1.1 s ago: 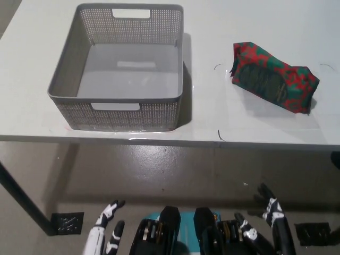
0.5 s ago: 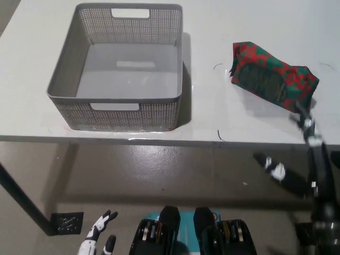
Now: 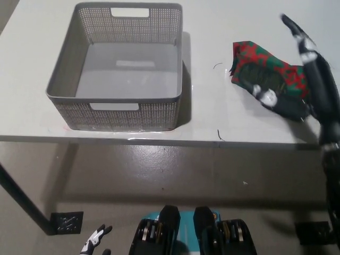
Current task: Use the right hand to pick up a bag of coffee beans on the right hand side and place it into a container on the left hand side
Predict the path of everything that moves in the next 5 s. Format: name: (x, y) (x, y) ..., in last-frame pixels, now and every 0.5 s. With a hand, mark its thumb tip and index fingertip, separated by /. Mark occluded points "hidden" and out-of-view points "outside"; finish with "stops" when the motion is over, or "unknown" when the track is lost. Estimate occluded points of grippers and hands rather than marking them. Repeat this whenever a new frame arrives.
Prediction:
red and green coffee bean bag: (274, 77) (274, 77) (274, 77) (274, 77) (274, 77) (274, 77) (273, 76) (259, 56) (248, 40) hidden hidden
left robot hand: (108, 250)/(111, 227) (103, 254)/(106, 248) (99, 254)/(101, 254) outside outside outside (94, 254)/(97, 254) (94, 254)/(97, 252) (95, 254)/(98, 251) (98, 254)/(101, 252) (103, 254)/(106, 251)
right robot hand: (242, 81)/(283, 16) (226, 21)/(253, 0) (255, 50)/(270, 14) (253, 69)/(273, 35) (252, 78)/(268, 48) (255, 90)/(271, 61) (261, 85)/(272, 60) (251, 62)/(266, 40) (240, 45)/(259, 26) outside outside

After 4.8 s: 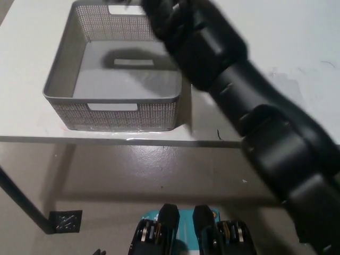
red and green coffee bean bag: hidden (84, 12) (116, 76) stops
left robot hand: (101, 254)/(105, 252) (106, 254)/(109, 251) (107, 254)/(110, 251) (109, 254)/(113, 245) (109, 254)/(114, 239) (99, 245)/(107, 224) (91, 229)/(100, 206) (97, 190)/(107, 169) (108, 163)/(116, 142) (113, 171)/(116, 151) (109, 186)/(114, 166)
right robot hand: outside (58, 1)/(75, 0) (66, 13)/(90, 0) (105, 43)/(137, 0) (166, 88)/(204, 25) (210, 178)/(246, 118) (211, 229)/(237, 183) (208, 211)/(235, 169) (223, 184)/(249, 147) (243, 182)/(250, 152) (239, 196)/(245, 166)

